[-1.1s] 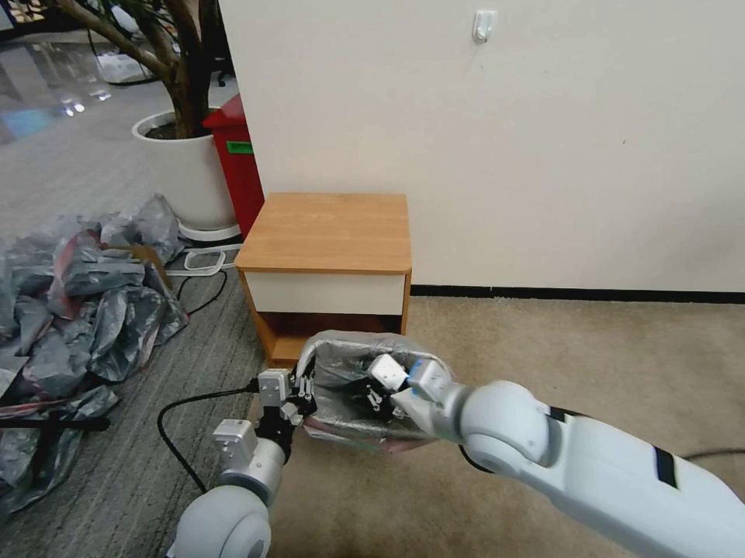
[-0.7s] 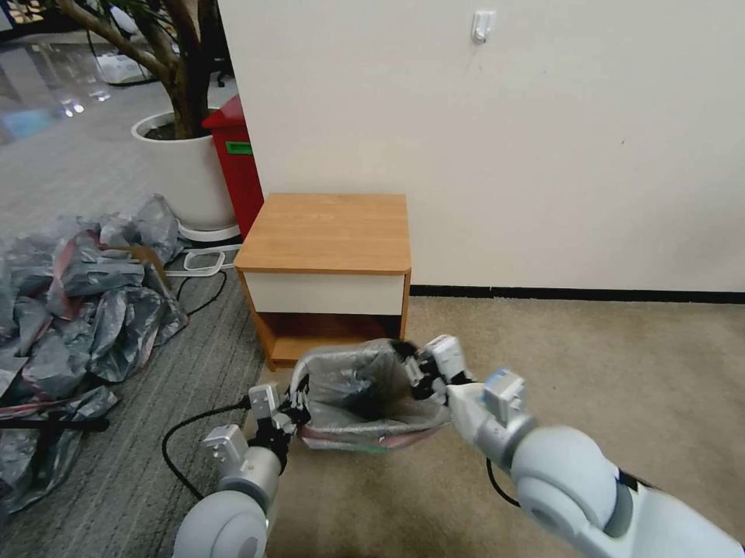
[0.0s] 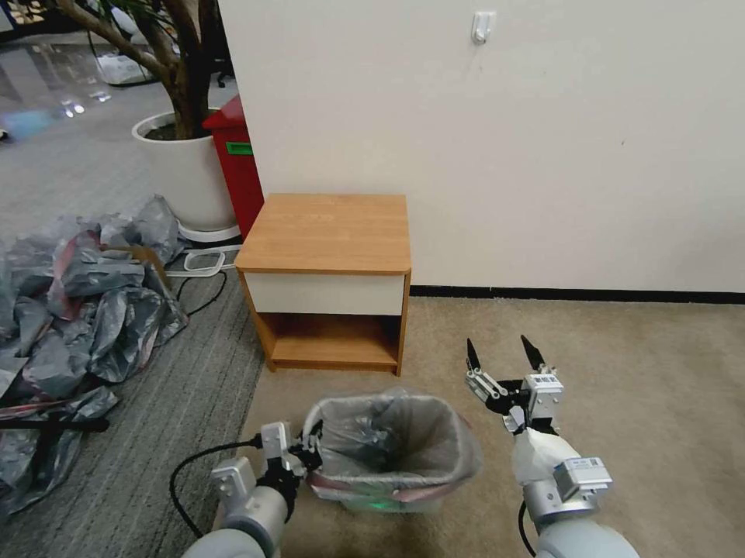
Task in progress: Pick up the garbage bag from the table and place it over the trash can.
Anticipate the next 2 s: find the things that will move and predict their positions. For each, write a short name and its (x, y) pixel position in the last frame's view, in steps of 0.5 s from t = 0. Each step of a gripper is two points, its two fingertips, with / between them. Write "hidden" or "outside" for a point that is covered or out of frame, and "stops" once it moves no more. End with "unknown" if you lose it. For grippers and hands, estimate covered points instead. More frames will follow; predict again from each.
trash can with gray liner: (392, 451) (396, 468) stops
robot's left gripper: (319, 423)/(323, 422) (328, 436)/(331, 436) (308, 438)/(335, 433) (260, 384)/(311, 383) (200, 346)/(259, 358)
robot's right gripper: (524, 340)/(470, 343) (535, 342)/(473, 344) (531, 344)/(470, 344) (541, 351)/(481, 348) (562, 380)/(504, 375)

